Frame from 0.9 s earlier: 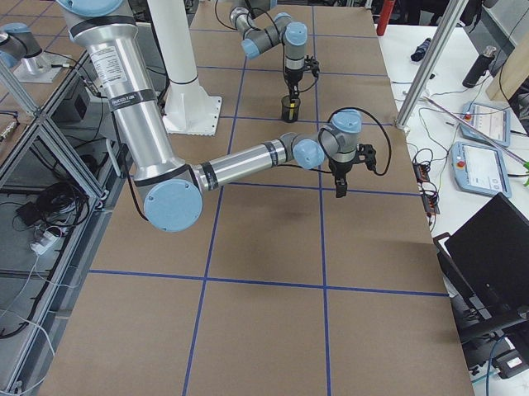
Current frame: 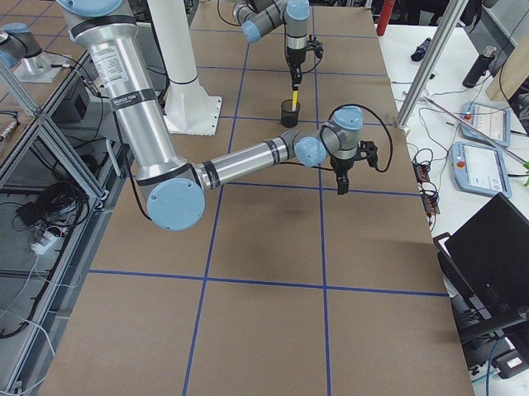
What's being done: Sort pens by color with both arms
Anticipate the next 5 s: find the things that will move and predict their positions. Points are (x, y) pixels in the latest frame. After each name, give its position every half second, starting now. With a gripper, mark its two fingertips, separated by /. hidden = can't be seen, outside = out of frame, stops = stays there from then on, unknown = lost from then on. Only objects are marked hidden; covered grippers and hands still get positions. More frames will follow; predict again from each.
yellow pen: (294, 100) (313, 91) (331, 82) hidden hidden hidden hidden hidden hidden hidden hidden
robot's left gripper: (293, 90)/(293, 93) (308, 71)/(309, 73) (328, 72)/(329, 74) (345, 88)/(346, 90) (345, 97)/(346, 98) (345, 102)/(346, 103) (343, 105)/(345, 106) (340, 101)/(344, 108) (338, 94)/(342, 103) (332, 58)/(331, 72) (325, 25)/(322, 37)
robot's right gripper: (337, 174)/(340, 194) (337, 172)/(341, 192) (341, 170)/(345, 190) (344, 171)/(348, 191) (344, 172)/(348, 191) (344, 172)/(348, 192) (344, 172)/(348, 192) (344, 172)/(347, 191) (344, 170)/(349, 190) (358, 166)/(362, 187) (357, 182)/(362, 204)

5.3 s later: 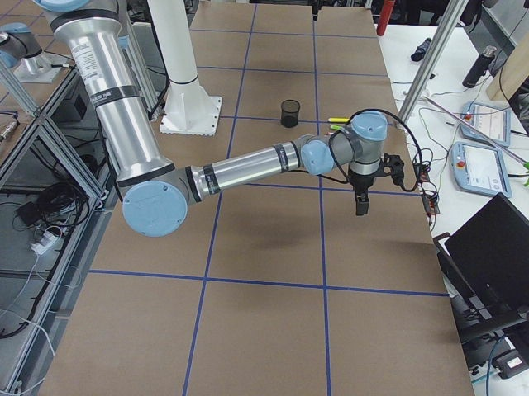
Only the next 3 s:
robot's left gripper: (319, 8)/(315, 17) outside outside stops
robot's right gripper: (356, 193)/(359, 217) (343, 214)/(347, 239) (334, 227)/(338, 254) (330, 227)/(332, 254) stops

